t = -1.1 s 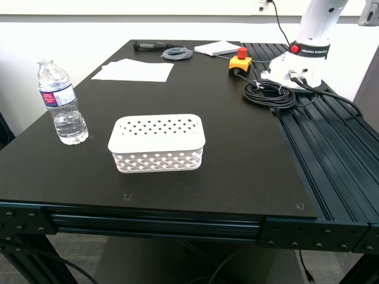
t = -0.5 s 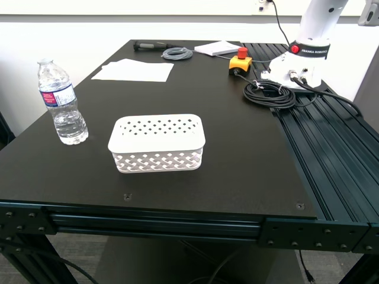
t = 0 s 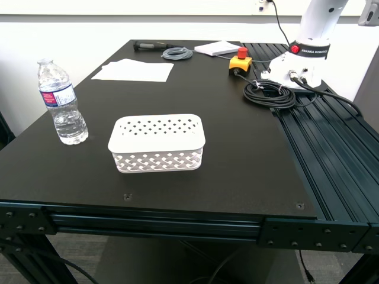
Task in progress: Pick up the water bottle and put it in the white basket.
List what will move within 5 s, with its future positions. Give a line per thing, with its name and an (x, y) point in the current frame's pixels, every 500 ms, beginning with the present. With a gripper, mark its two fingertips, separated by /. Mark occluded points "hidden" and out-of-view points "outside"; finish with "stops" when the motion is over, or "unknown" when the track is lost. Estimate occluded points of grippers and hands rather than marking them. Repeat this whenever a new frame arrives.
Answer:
clear plastic water bottle: (62, 103) (62, 103) (62, 103) (62, 103) (63, 97) (63, 96) (65, 95) (99, 78) (138, 75) (150, 103) (153, 105)
black robot gripper: outside (37, 5)/(44, 19) (50, 31)/(45, 54) (63, 49)/(64, 65) (66, 70)/(64, 73) (66, 49)/(62, 52) (79, 60)/(73, 61) (103, 37)/(99, 41) (142, 31)/(137, 34) (162, 53)/(156, 55) (172, 25)/(165, 32)

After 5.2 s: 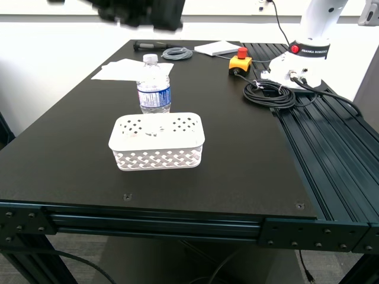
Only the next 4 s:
black robot gripper: (176, 14)/(168, 22) (176, 9)/(167, 15) (175, 7)/(167, 11) stops

